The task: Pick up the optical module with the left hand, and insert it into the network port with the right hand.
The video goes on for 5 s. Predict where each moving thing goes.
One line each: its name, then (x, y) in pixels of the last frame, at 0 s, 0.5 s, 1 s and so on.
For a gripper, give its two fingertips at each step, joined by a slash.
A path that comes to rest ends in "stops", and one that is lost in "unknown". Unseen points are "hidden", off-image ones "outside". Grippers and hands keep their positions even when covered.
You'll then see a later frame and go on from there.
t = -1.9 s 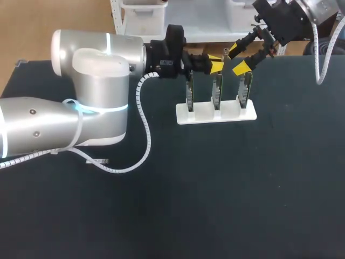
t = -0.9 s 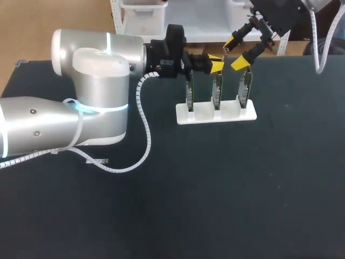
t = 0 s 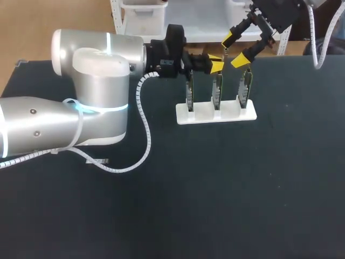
robot's left gripper: (220, 63)/(221, 65) (220, 63)/(221, 65) (220, 63)/(221, 65) (219, 62)/(221, 64) (218, 58)/(224, 69) (218, 51)/(226, 72) (208, 50)/(213, 72) (208, 55)/(213, 76) stops
robot's right gripper: (233, 64)/(224, 46) (228, 62)/(220, 44) (226, 62)/(217, 45) (224, 57)/(220, 50) (223, 55)/(222, 53) (224, 55)/(223, 52) (225, 55)/(223, 52) stops

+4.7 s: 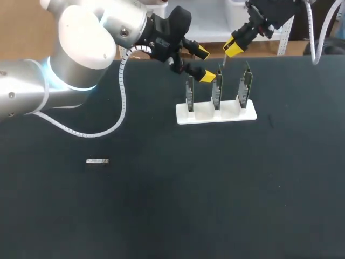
small silver optical module: (225, 57) (225, 59) (224, 61) (223, 63) (221, 61) (220, 63) stops
robot's right gripper: (227, 53)/(226, 51) (226, 56)/(225, 53) (223, 60)/(223, 57) (224, 61)/(223, 58) (222, 58)/(221, 56) (222, 61)/(221, 58) (221, 60)/(220, 58) (221, 61)/(220, 58) (221, 60)/(220, 58) stops

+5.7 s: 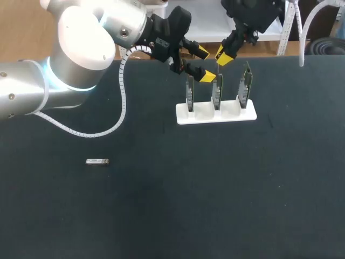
robot's right gripper: (220, 62)/(219, 60) (220, 64)/(219, 61) (222, 67)/(217, 53) (234, 64)/(228, 46) (239, 66)/(235, 49) (237, 59)/(236, 56) (231, 52)/(231, 52) (222, 49)/(222, 49) (220, 53)/(220, 53) (220, 53)/(219, 53) (218, 49)/(218, 48)

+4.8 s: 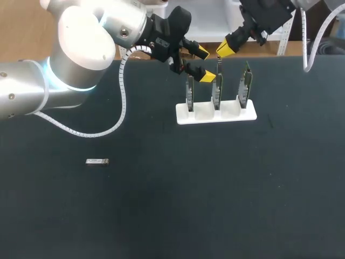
small silver optical module: (219, 67) (219, 67) (219, 70) (219, 73) (219, 74) (219, 76) stops
robot's right gripper: (219, 53)/(219, 53) (218, 51)/(218, 51) (218, 56)/(218, 56) (218, 58)/(218, 58) (217, 61)/(217, 61) (218, 63)/(217, 63) (218, 64)/(218, 64) (217, 64)/(217, 64) (217, 65)/(217, 65) (216, 67)/(216, 66) (220, 52)/(220, 52)

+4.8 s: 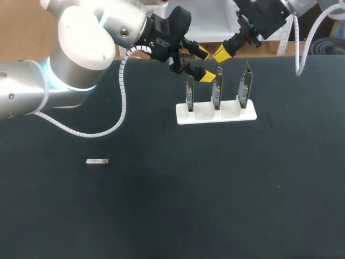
robot's left gripper: (207, 57)/(212, 77) (207, 57)/(212, 77) (207, 57)/(212, 77) (207, 57)/(212, 77) (207, 57)/(212, 77) (207, 57)/(212, 77) (207, 57)/(212, 77) (207, 57)/(212, 77) (207, 57)/(212, 77) (207, 57)/(212, 77) (199, 31)/(202, 57)
robot's right gripper: (216, 59)/(216, 59) (230, 55)/(230, 55) (251, 60)/(251, 59) (267, 62)/(267, 62) (270, 61)/(270, 61) (270, 61)/(270, 61) (264, 62)/(264, 62) (262, 65)/(262, 64) (263, 68)/(260, 62) (266, 73)/(257, 57) (266, 74)/(257, 57)

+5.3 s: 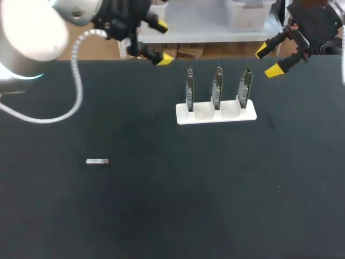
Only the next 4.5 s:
robot's left gripper: (167, 32)/(171, 59) (112, 68)/(118, 93) (112, 69)/(116, 95) (107, 90)/(109, 119) (80, 113)/(81, 141) (76, 133)/(77, 161) (82, 144)/(82, 173) (89, 149)/(89, 177) (89, 152)/(89, 180) (92, 151)/(91, 179)

